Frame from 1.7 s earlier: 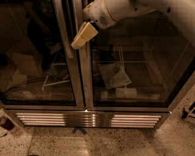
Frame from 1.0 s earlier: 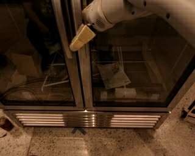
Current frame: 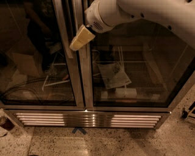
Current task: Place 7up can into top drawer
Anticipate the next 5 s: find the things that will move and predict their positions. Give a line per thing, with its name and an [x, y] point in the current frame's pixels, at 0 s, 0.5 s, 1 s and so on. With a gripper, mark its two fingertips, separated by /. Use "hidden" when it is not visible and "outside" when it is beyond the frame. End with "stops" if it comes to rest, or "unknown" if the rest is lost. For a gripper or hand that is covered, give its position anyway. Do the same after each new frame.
robot gripper with yellow fingers: [72, 48]/[73, 48] [71, 49]/[72, 48] [70, 49]/[72, 49] [73, 40]/[74, 40] [73, 31]/[74, 32] [71, 29]/[72, 30] [67, 34]/[68, 35] [64, 39]/[66, 40] [65, 43]/[66, 44] [63, 46]/[64, 47] [59, 49]/[61, 49]

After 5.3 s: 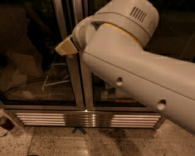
robot gripper with yellow fingers: [57, 50]/[58, 51] [55, 50]/[57, 50] [54, 49]/[55, 50] [54, 48]/[56, 48] [62, 41]/[64, 42] [77, 34]/[77, 35] [83, 29]/[83, 31] [86, 27]/[85, 28] [88, 24]/[87, 25] [89, 20]/[88, 22] [90, 17]/[88, 19]

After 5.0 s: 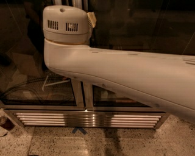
robot gripper with yellow fingers: [90, 17]/[88, 19] [84, 18]/[83, 19] [81, 18]/[80, 20] [83, 18]/[82, 20] [83, 18]/[82, 20] [82, 18]/[81, 20] [84, 17]/[83, 19] [85, 18]/[84, 19] [84, 18]/[83, 20] [81, 19]/[80, 20] [88, 17]/[87, 19]

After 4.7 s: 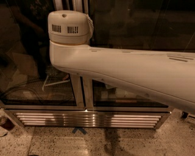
robot gripper with yellow fingers: [81, 19]/[80, 20] [92, 16]/[90, 18] [97, 15]/[95, 16] [98, 14]/[96, 16] [97, 15]/[95, 16] [93, 15]/[92, 16] [89, 16]/[88, 17] [88, 16]/[87, 17] [93, 15]/[91, 17] [94, 15]/[93, 16] [94, 15]/[93, 16]

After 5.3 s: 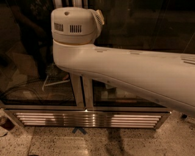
robot gripper with yellow fingers: [96, 14]/[95, 16] [94, 14]/[92, 16] [91, 14]/[90, 16] [89, 15]/[88, 16] [85, 16]/[83, 17] [82, 16]/[81, 18] [81, 17]/[80, 18] [81, 17]/[80, 18] [80, 17]/[79, 19] [79, 17]/[78, 19] [78, 17]/[77, 18]

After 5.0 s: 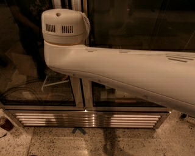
robot gripper with yellow fingers: [78, 17]/[77, 18] [78, 17]/[77, 18] [78, 16]/[77, 18] [79, 16]/[78, 18] [80, 16]/[79, 18] [99, 11]/[97, 12] [105, 9]/[103, 10] [105, 11]/[103, 12] [105, 14]/[104, 15] [106, 18]/[105, 19] [107, 22]/[105, 23]

